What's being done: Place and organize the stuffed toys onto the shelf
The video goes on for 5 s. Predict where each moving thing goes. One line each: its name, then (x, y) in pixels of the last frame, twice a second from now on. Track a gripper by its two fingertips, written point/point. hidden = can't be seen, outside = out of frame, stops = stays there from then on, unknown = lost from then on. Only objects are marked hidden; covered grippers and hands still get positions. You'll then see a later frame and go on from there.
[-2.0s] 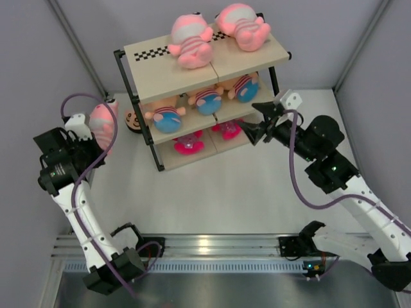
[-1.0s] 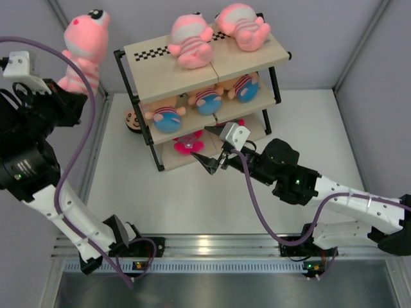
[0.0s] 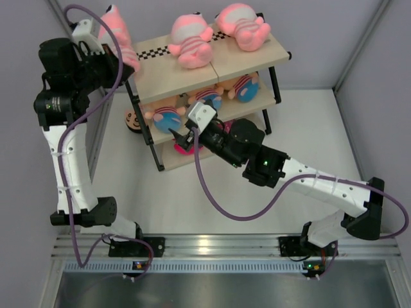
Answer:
pink striped plush: (118, 42) (138, 40) (158, 39) (156, 41) (156, 41) (156, 42) (150, 45) (142, 49) (155, 51) stops
robot's left gripper: (132, 68)/(132, 68) (153, 70)/(153, 70) (154, 71)/(164, 72) (141, 63)/(162, 70) (127, 59)/(151, 68) (149, 65)/(152, 67) (142, 66)/(142, 66) (135, 70)/(135, 70) (135, 72)/(156, 80) (109, 84)/(135, 90) (110, 123)/(130, 124)
robot's right gripper: (169, 127)/(186, 105) (183, 132)/(199, 111) (184, 130)/(201, 110) (185, 132)/(202, 113) (189, 138)/(205, 118) (191, 139)/(207, 120) (192, 141)/(209, 121) (194, 140)/(210, 120) (194, 139)/(211, 120) (199, 142)/(216, 123) (208, 145)/(226, 126)

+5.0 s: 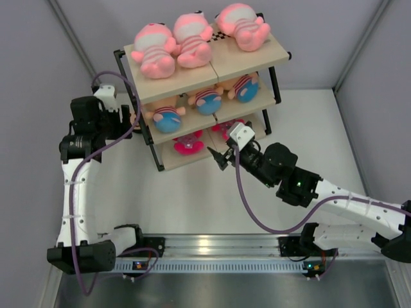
doll with striped shirt and blue pants: (137, 116) (137, 116) (137, 116) (137, 115) (136, 115) (134, 117) (129, 139) (123, 176) (135, 168) (146, 172) (146, 154)
robot's left gripper: (111, 126)/(131, 126) (113, 153)/(133, 154) (114, 155)/(129, 151) (119, 138)/(130, 133) (127, 134)/(132, 132) (130, 132)/(130, 132) (116, 153)/(116, 153) (116, 164)/(116, 164) (127, 162)/(127, 162) (138, 152)/(138, 152) (146, 149)/(146, 149)
robot's right gripper: (209, 145)/(226, 126) (210, 149)/(227, 130) (210, 151)/(226, 131) (209, 152)/(225, 133) (208, 154)/(223, 135) (209, 151)/(224, 133) (207, 154)/(220, 134) (199, 166)/(209, 145) (187, 183)/(193, 160) (162, 183)/(168, 157) (153, 175)/(161, 151)

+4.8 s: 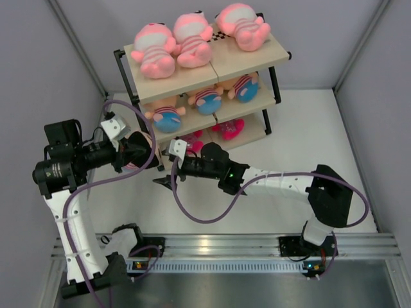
doll with striped shirt and blue pants: (140, 151) (160, 159) (169, 154) (190, 146) (187, 157) (174, 172) (174, 166) (175, 161) (171, 166) (176, 166) (180, 160)
robot's left gripper: (145, 149)/(145, 149) (148, 149)/(148, 149) (151, 151)/(151, 151) (141, 141)/(154, 161) (134, 140)/(150, 159) (147, 142)/(156, 168) (149, 142)/(157, 168) (158, 145)/(164, 170) (163, 159)/(165, 168) (166, 160)/(166, 162) (170, 152)/(170, 155)
robot's right gripper: (153, 179)/(160, 154) (154, 174)/(162, 150) (152, 167)/(158, 149) (185, 147)/(188, 143) (188, 156)/(191, 153) (170, 174)/(172, 170) (171, 173)/(173, 168) (171, 162)/(172, 158) (168, 174)/(169, 169) (197, 173)/(202, 152) (196, 175)/(203, 154)

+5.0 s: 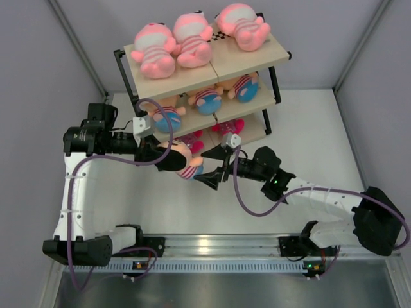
doll with striped shirt and blue pants: (180, 159) (181, 156) (228, 133) (275, 104) (277, 90) (266, 88) (269, 87) (270, 82) (264, 78) stops
doll with striped shirt and blue pants: (239, 83) (239, 83) (239, 83) (239, 83) (239, 83) (233, 84) (231, 84) (230, 82) (229, 80) stops
robot's left gripper: (170, 152)/(170, 155) (170, 150)/(170, 153) (160, 143)/(167, 166) (155, 146)/(163, 167) (156, 147)/(165, 167) (156, 146)/(165, 167) (156, 146)/(165, 167) (155, 147)/(164, 168) stops
robot's right gripper: (194, 176)/(201, 155) (186, 166)/(187, 165) (233, 142)/(235, 140) (295, 122)/(298, 122) (286, 102)/(289, 101) (272, 104)/(274, 103) (277, 102)/(280, 101) (278, 91)/(281, 91) (264, 93)/(275, 89) (259, 97)/(274, 92) (272, 91)/(274, 90)

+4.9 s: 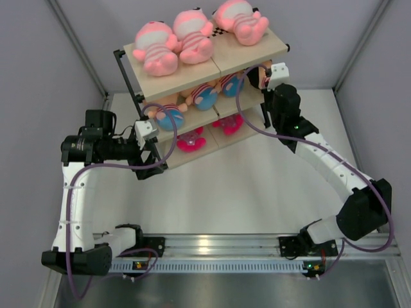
robot's right gripper: (272, 91)/(274, 91) (267, 86)/(269, 86) (267, 81)/(269, 80) (257, 89)/(267, 83) (254, 91)/(274, 79) (255, 93)/(276, 83) (256, 85)/(279, 77) (285, 81)/(299, 86) (265, 86)/(276, 92) (267, 88)/(268, 89) (270, 76)/(271, 76)

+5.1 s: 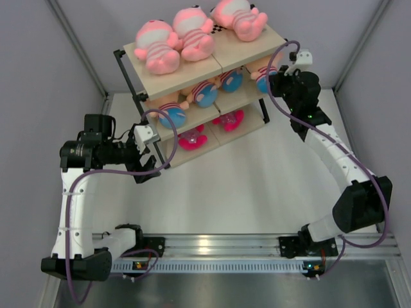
doll with striped shirt and blue pants: (263, 72) (256, 71) (253, 69) (253, 67) (252, 66) hidden (252, 65) stops
robot's left gripper: (150, 152)/(160, 173) (150, 152)/(160, 173) (149, 153)/(160, 174) (149, 153)/(160, 174) (149, 154)/(160, 175) (149, 155)/(160, 176) (149, 156)/(159, 176) (149, 156)/(159, 177) (149, 156)/(159, 177) (148, 157)/(159, 177) (144, 160)/(157, 178)
robot's right gripper: (270, 76)/(271, 76) (262, 73)/(263, 73) (256, 71)/(257, 71) (258, 63)/(259, 62) (254, 65)/(255, 64) (246, 68)/(260, 61) (254, 64)/(273, 57) (264, 54)/(267, 54) (253, 59)/(253, 59) (257, 66)/(267, 66) (285, 76)/(303, 74)

